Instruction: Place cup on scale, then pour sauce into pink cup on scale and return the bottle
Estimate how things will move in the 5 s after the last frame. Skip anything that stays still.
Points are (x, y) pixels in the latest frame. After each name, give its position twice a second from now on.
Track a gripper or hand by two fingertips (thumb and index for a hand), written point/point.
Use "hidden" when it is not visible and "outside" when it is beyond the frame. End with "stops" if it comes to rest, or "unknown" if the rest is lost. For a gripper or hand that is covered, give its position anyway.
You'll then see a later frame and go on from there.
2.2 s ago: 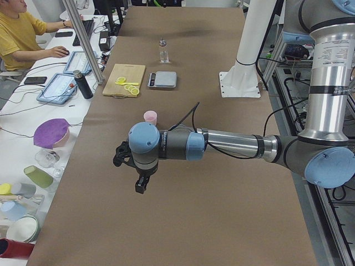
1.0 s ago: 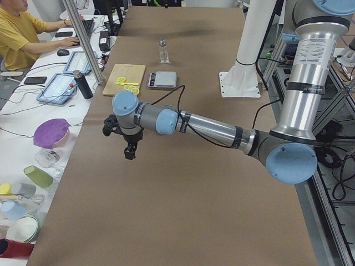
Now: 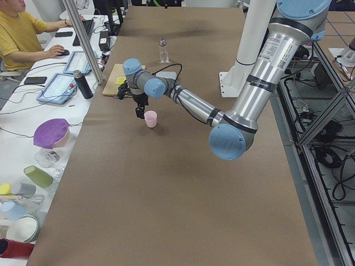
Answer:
pink cup: (150, 119) (150, 119) (150, 119) (150, 119) (150, 117) (149, 111) (149, 105) (156, 90) (163, 73) stops
robot's left gripper: (143, 120)/(147, 107) (143, 124)/(147, 113) (147, 125)/(150, 116) (147, 127)/(150, 120) (149, 125)/(150, 121) (150, 123)/(150, 122) (148, 108)/(148, 107) (153, 83)/(153, 83) (165, 74)/(165, 73) stops
robot's right gripper: (167, 10)/(166, 6) (167, 11)/(165, 6) (167, 11)/(165, 6) (167, 11)/(165, 6) (167, 12)/(165, 7) (167, 12)/(165, 7) (167, 12)/(165, 7) (167, 12)/(165, 8) (169, 18)/(166, 14) (168, 21)/(165, 18) (170, 24)/(166, 21)

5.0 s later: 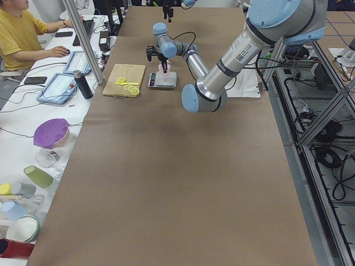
robot's left gripper: (165, 74)/(165, 74) (166, 75)/(166, 75) (166, 76)/(165, 72) (164, 77)/(164, 67) (158, 83)/(159, 73) (154, 86)/(155, 75) stops
robot's right gripper: (170, 24)/(166, 21) (171, 26)/(166, 22) (171, 27)/(166, 23) (172, 28)/(167, 24) (171, 35)/(165, 31) (170, 42)/(164, 38) (169, 48)/(163, 44) (170, 50)/(163, 45) (170, 51)/(164, 46) stops

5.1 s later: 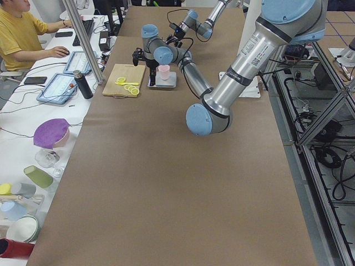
hand in image (person's right) on the left: (65, 49)/(69, 52) (65, 49)/(69, 52) (65, 49)/(69, 52) (69, 45)/(74, 47) (72, 40)/(78, 41) (66, 45)/(71, 46) (61, 49)/(66, 51) (63, 49)/(67, 51) stops
robot's left gripper: (154, 86)/(154, 75) (154, 86)/(155, 75) (154, 86)/(154, 75) (154, 86)/(154, 75) (153, 86)/(154, 75) (153, 86)/(154, 75) (153, 86)/(154, 75) (151, 86)/(152, 76) (147, 88)/(149, 77) stops
robot's right gripper: (171, 54)/(165, 49) (174, 58)/(168, 53) (172, 56)/(166, 51) (170, 57)/(164, 52) (167, 59)/(162, 54) (165, 59)/(160, 54) (164, 59)/(160, 55) (162, 58)/(158, 54) (160, 56)/(156, 52) (159, 55)/(155, 51) (156, 52)/(153, 47)

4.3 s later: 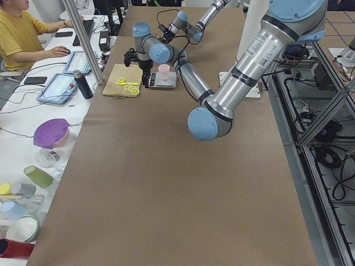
clear glass sauce bottle: hidden hidden (155, 37) (156, 37) (157, 38) (159, 38) (160, 40) (159, 42) (158, 45) stops
robot's left gripper: (147, 89)/(149, 78) (146, 89)/(148, 78) (143, 93)/(146, 81) (138, 105)/(143, 92) (134, 121)/(142, 107) (133, 139)/(143, 124) (136, 156)/(146, 139) (139, 163)/(149, 146) (141, 165)/(150, 148) (142, 167)/(151, 149) (142, 168)/(150, 151)
robot's right gripper: (159, 55)/(155, 51) (158, 54)/(154, 50) (155, 48)/(151, 43) (156, 44)/(152, 38) (158, 45)/(154, 39) (160, 45)/(155, 38) (163, 47)/(157, 40) (164, 46)/(159, 39) (161, 47)/(156, 40) stops

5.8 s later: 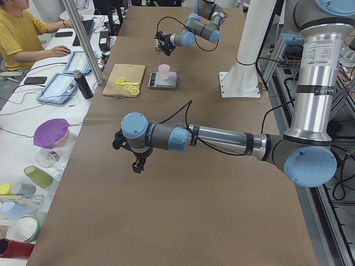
clear glass sauce bottle: (158, 45) (158, 44) (161, 43) (164, 44) (165, 44) (164, 43) (164, 42) (165, 44) (166, 46) (168, 49) (169, 50)
robot's left gripper: (142, 169)/(150, 152) (142, 170)/(150, 153) (140, 170)/(149, 152) (138, 167)/(147, 150) (133, 162)/(143, 144) (128, 156)/(139, 139) (122, 149)/(134, 133) (121, 146)/(133, 131) stops
robot's right gripper: (161, 46)/(155, 40) (161, 44)/(156, 38) (164, 43)/(159, 37) (166, 48)/(161, 41) (167, 50)/(162, 42) (165, 49)/(160, 42) (163, 48)/(160, 43) (164, 51)/(161, 47) (165, 52)/(162, 48) (167, 54)/(163, 50) (169, 58)/(165, 53)

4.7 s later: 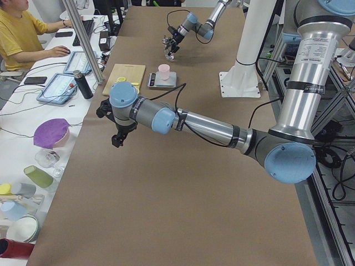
hand in image (person's left) on the right: (79, 24)/(83, 19) (79, 24)/(83, 19) (79, 24)/(83, 19) (80, 24)/(84, 20) (81, 25)/(87, 22) stops
robot's right gripper: (168, 56)/(165, 52) (169, 58)/(165, 54) (170, 58)/(166, 53) (171, 58)/(166, 52) (171, 57)/(166, 51) (171, 57)/(166, 51) (173, 57)/(168, 51) (177, 54)/(172, 48) (181, 53)/(175, 47) (181, 47)/(176, 41) (174, 40)/(170, 34)

